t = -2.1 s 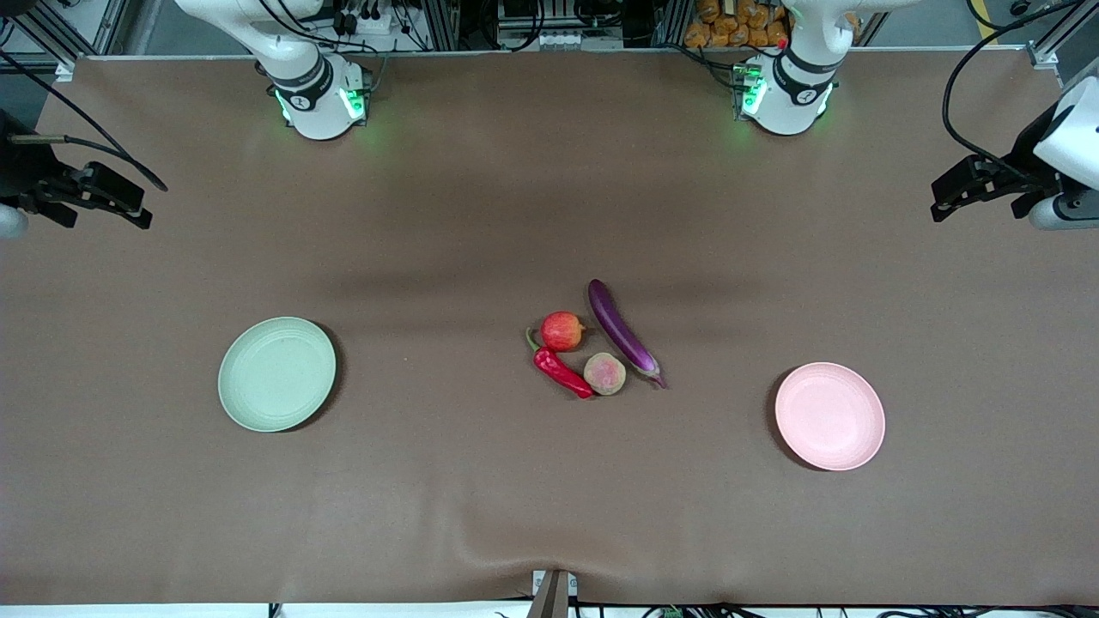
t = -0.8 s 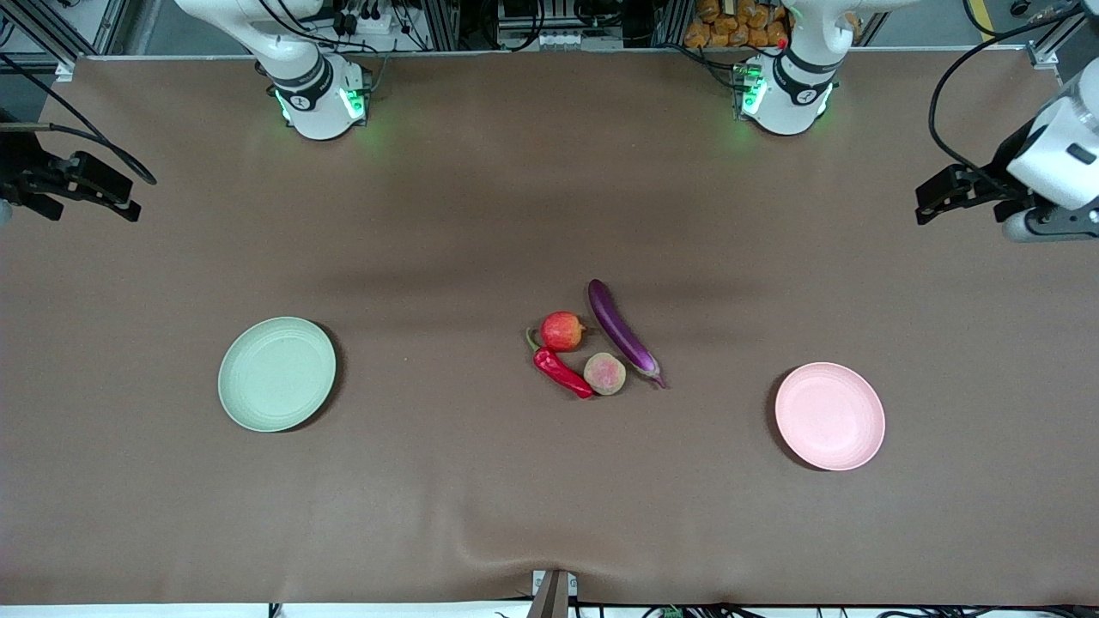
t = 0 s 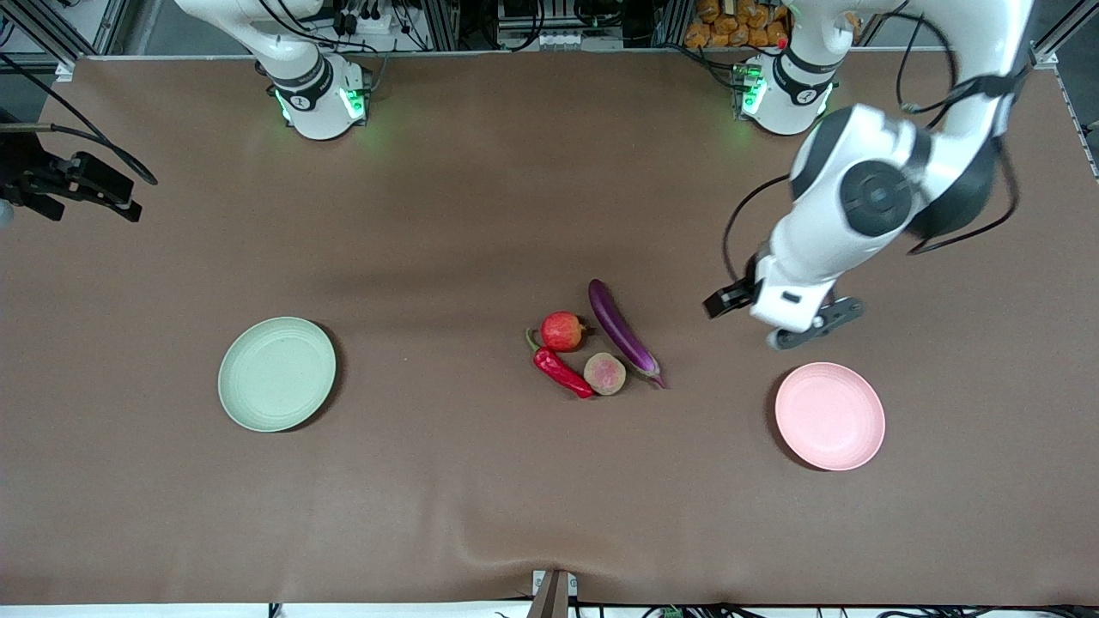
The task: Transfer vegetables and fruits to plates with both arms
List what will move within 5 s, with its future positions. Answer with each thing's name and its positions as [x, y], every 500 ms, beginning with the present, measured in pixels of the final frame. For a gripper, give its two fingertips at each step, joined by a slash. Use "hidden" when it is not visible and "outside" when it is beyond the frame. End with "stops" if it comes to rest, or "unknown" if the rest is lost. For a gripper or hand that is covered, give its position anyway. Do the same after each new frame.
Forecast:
purple eggplant: [625, 333] [625, 333] [625, 333] [626, 334] [647, 339] [750, 344] [862, 364] [859, 382] [856, 385] stops
robot's left gripper: [715, 312]/[764, 290] [634, 325]/[676, 302] [607, 316]/[643, 299] [598, 324]/[629, 310] [612, 333]/[628, 327] [730, 334]/[750, 330] [843, 348]/[862, 348] [839, 365]/[857, 366] [827, 370]/[864, 371] [818, 368]/[866, 372] [809, 355]/[859, 358]
robot's right gripper: [64, 214]/[136, 215] [66, 214]/[137, 214] [66, 214]/[138, 214] [67, 213]/[139, 213] [69, 213]/[140, 213] [72, 213]/[143, 212] [116, 242]/[184, 239] [210, 306]/[269, 301] [360, 329]/[406, 343] [474, 326]/[510, 353] [524, 322]/[554, 353]

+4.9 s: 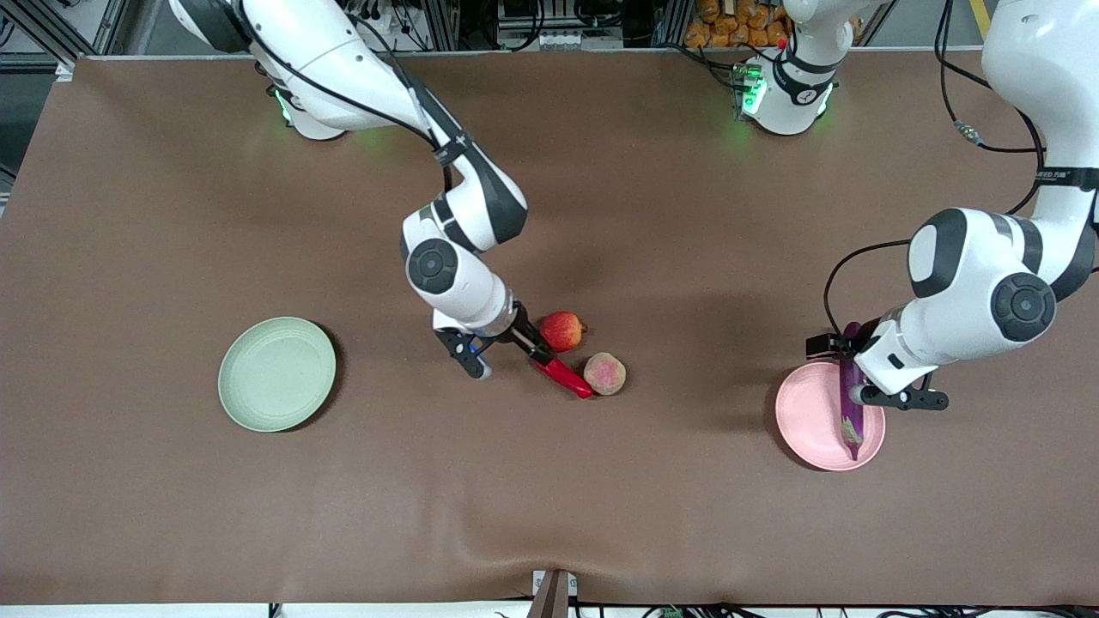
red pomegranate: [561, 331] [557, 333] [548, 337] [406, 349] [306, 348] [268, 345] stops
red chili pepper: [560, 371] [560, 371] [556, 373] [556, 373] [556, 373] [559, 374] [557, 374] [554, 376] [649, 378] [769, 381] [815, 374]
robot's left gripper: [811, 356]/[860, 360] [791, 348]/[841, 347] [755, 344]/[804, 335] [705, 341]/[752, 325] [618, 361]/[659, 338] [546, 378]/[577, 346] [546, 388]/[570, 357] [552, 386]/[560, 375] [599, 400]/[611, 389] [754, 400]/[769, 392] [835, 374]/[851, 370]
robot's right gripper: [516, 326]/[546, 357] [548, 309]/[577, 338] [542, 317]/[568, 343] [394, 336]/[427, 362] [245, 337]/[277, 353] [253, 332]/[283, 345] [247, 342]/[283, 356] [306, 356]/[343, 379] [396, 364]/[427, 396] [524, 363]/[549, 399] [577, 355]/[601, 389]

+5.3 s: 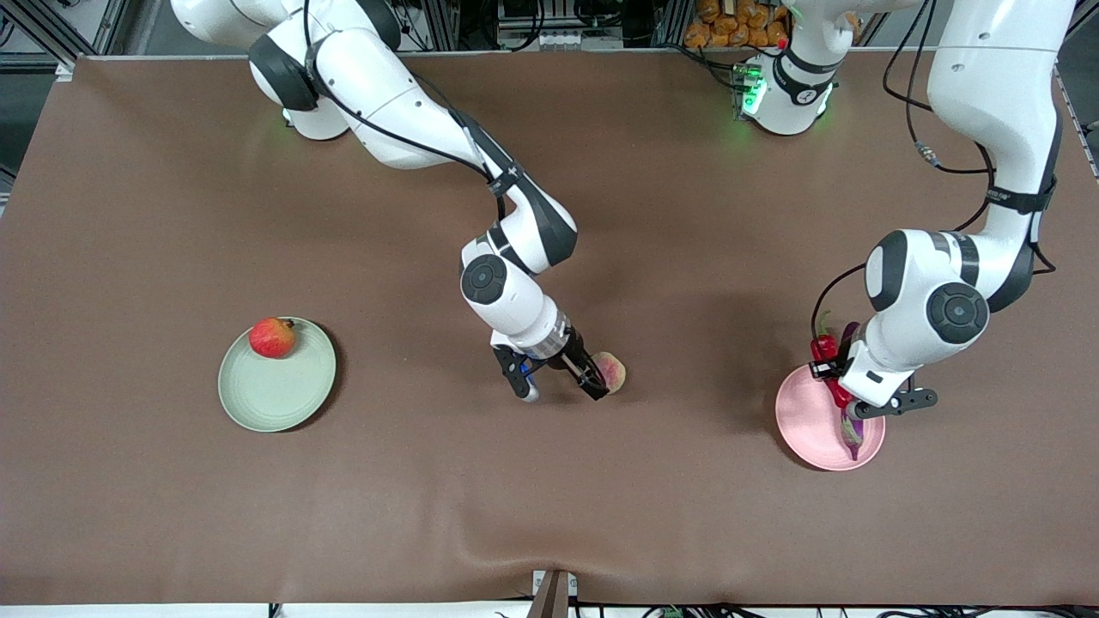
red chili pepper: [831, 369] [835, 391] [831, 410] [829, 417] stops
pale pink peach: [604, 373] [604, 373] [597, 375] [518, 375] [410, 374] [301, 373] stops
robot's left gripper: [821, 377]/[836, 374] [826, 401]/[841, 398] [819, 421]/[832, 416] [811, 426]/[848, 414] [855, 400]/[906, 387] [921, 336]/[979, 322] [916, 299]/[981, 285] [918, 287]/[985, 274] [917, 287]/[984, 274] [916, 285]/[984, 274] [919, 258]/[992, 253]
robot's right gripper: [582, 358]/[605, 392] [591, 355]/[613, 387] [594, 362]/[613, 389] [508, 380]/[528, 413] [365, 381]/[393, 407] [274, 370]/[304, 384] [275, 366]/[309, 381] [240, 374]/[280, 386] [141, 337]/[193, 346] [66, 257]/[131, 264] [106, 216]/[169, 219]

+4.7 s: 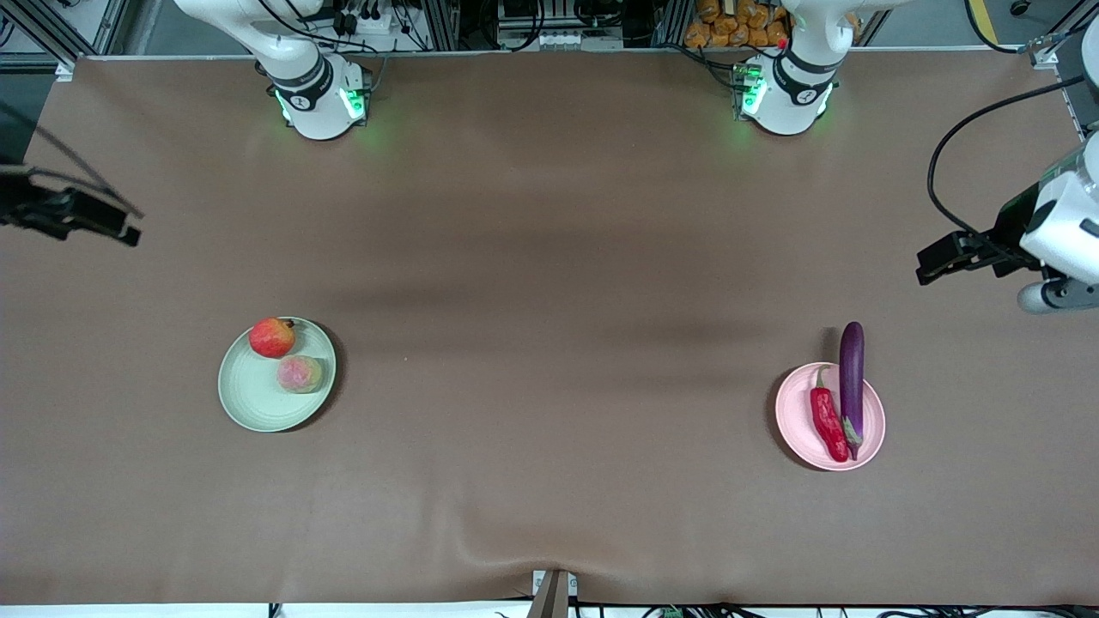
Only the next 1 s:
robot's left gripper: [922, 279]/[991, 271] [905, 235]/[979, 232] [921, 207]/[996, 202]
robot's right gripper: [70, 234]/[135, 240] [83, 211]/[150, 216] [72, 213]/[141, 217]

